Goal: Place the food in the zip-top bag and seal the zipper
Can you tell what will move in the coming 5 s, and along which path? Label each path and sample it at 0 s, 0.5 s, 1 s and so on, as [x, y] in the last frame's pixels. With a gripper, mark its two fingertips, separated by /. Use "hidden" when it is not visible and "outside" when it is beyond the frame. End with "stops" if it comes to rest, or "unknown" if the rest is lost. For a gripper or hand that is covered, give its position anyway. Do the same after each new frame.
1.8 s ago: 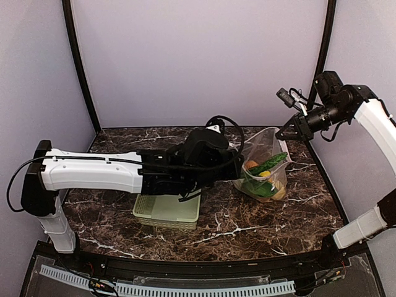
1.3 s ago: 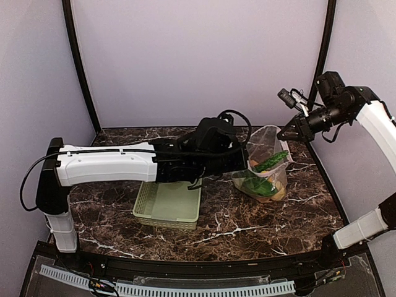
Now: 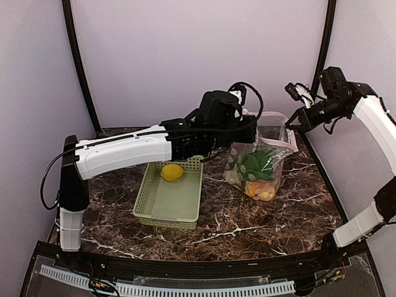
clear zip-top bag with vegetables: [260, 155] [265, 136] [261, 155] [261, 159] [262, 160] [262, 161] stops
yellow lemon: [172, 172] [172, 172] [172, 172] [172, 172] [172, 172] [172, 172] [172, 172] [172, 172] [172, 172] [182, 181] [190, 186]
robot's left gripper: [256, 124]/[256, 124] [251, 116]/[251, 116] [236, 144]/[249, 148] [187, 134]/[208, 140] [165, 146]/[187, 152] [158, 151]/[181, 159] [163, 159]/[183, 168] [165, 157]/[184, 167] [167, 163]/[185, 172] [178, 179]/[196, 188] [175, 175]/[194, 182]
robot's right gripper: [287, 126]/[287, 125] [287, 110]/[287, 110] [281, 134]/[281, 134] [281, 135]/[281, 135] [281, 135]/[281, 135] [282, 137]/[282, 137] [282, 139]/[282, 139] stops

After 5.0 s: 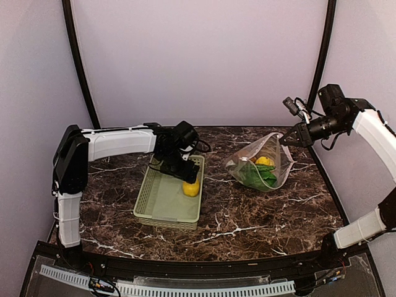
yellow lemon: [191, 187] [192, 187] [192, 187] [189, 187] [200, 162] [212, 134] [252, 122] [271, 133] [260, 144] [259, 155] [247, 161]
robot's left gripper: [176, 175]/[195, 182] [183, 181]/[201, 184] [182, 183]/[200, 186] [182, 184]/[196, 187] [181, 170]/[194, 173] [203, 132]/[215, 136] [248, 119]/[257, 126] [262, 129]/[274, 139] [252, 141]/[264, 152] [254, 140]/[270, 156] [248, 122]/[267, 137]
robot's right gripper: [281, 141]/[281, 141] [281, 142]/[281, 142] [281, 142]/[281, 142] [281, 142]/[281, 142] [281, 141]/[281, 141] [279, 138]/[279, 138] [274, 137]/[274, 137] [275, 135]/[275, 135] [275, 132]/[275, 132] stops

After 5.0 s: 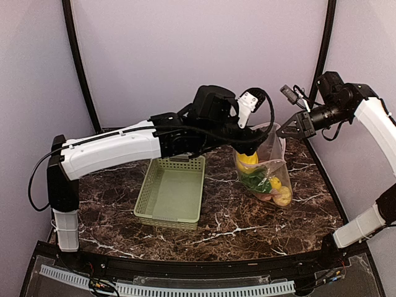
clear zip-top bag with vegetables: [264, 164] [265, 167] [265, 168] [266, 168] [266, 168] [257, 169] [235, 176] [234, 175] [235, 170] [235, 170] [238, 169]
yellow lemon: [247, 160] [250, 166] [250, 167] [251, 168] [252, 168] [237, 171] [215, 177] [214, 177] [216, 176] stops
light green plastic basket: [171, 191] [171, 191] [171, 191] [171, 191] [171, 191] [169, 193] [164, 196] stops
robot's left gripper: [248, 122]/[267, 137] [228, 128]/[247, 140] [222, 145]/[234, 165] [230, 142]/[235, 164] [245, 152]/[246, 158] [243, 149]/[244, 151] [235, 146]/[236, 147] [233, 149]/[235, 151] [225, 148]/[226, 149] stops
robot's right gripper: [278, 134]/[278, 134] [279, 139]/[279, 139] [280, 141]/[280, 141] [279, 145]/[279, 145] [279, 146]/[279, 146] [282, 129]/[282, 129] [291, 123]/[292, 115] [274, 151]/[271, 138] [262, 164]/[259, 153] [261, 160]/[261, 159] [278, 154]/[278, 140]

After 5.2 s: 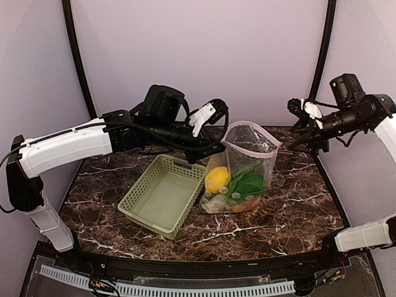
clear zip-top bag with vegetables: [239, 169] [238, 170] [238, 170] [242, 170] [247, 169] [250, 168] [252, 167] [252, 167] [251, 168] stops
yellow lemon: [217, 179] [216, 181] [215, 181] [220, 180] [225, 178] stops
robot's left gripper: [224, 148]/[225, 149] [223, 150]/[224, 152] [223, 150]/[224, 152] [223, 149]/[224, 150] [225, 144]/[226, 145] [229, 144]/[230, 146] [230, 145]/[231, 146] [228, 144]/[229, 146] [218, 151]/[225, 162] [219, 133]/[225, 141] [226, 143]/[228, 146]
robot's right gripper: [289, 148]/[290, 132] [280, 155]/[280, 141] [274, 154]/[273, 145] [279, 147]/[279, 146] [299, 136]/[299, 136] [301, 141]/[302, 124] [278, 143]/[272, 123] [242, 158]/[241, 146] [241, 148]/[241, 148] [243, 149]/[243, 149] [244, 150]/[244, 150]

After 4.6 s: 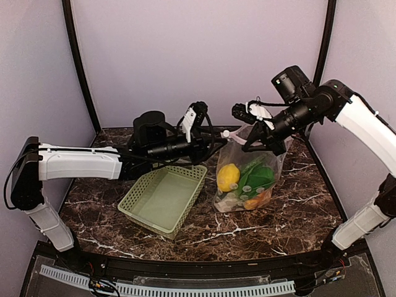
clear zip-top bag with vegetables: [249, 169] [249, 169] [248, 168] [246, 170] [245, 173] [244, 174] [244, 174] [240, 171] [239, 170] [243, 167] [252, 146]
yellow lemon: [228, 177] [227, 177] [227, 178] [224, 179] [222, 180] [220, 181] [219, 180] [217, 178] [217, 177] [220, 174] [230, 151]
robot's left gripper: [221, 136]/[226, 142] [226, 143]/[227, 145] [224, 145]/[224, 145] [222, 148]/[222, 149] [221, 148]/[221, 148] [220, 149]/[221, 150] [217, 146]/[217, 147] [210, 144]/[211, 144] [208, 143]/[209, 143] [210, 142]/[210, 143] [229, 114]/[229, 114]
robot's right gripper: [243, 149]/[243, 149] [244, 149]/[244, 149] [242, 135]/[242, 130] [223, 143]/[222, 130] [220, 143]/[220, 137] [219, 142]/[219, 141] [230, 141]/[230, 140] [261, 140]/[261, 138] [282, 142]/[282, 140] [287, 143]/[287, 142] [296, 115]/[297, 113]

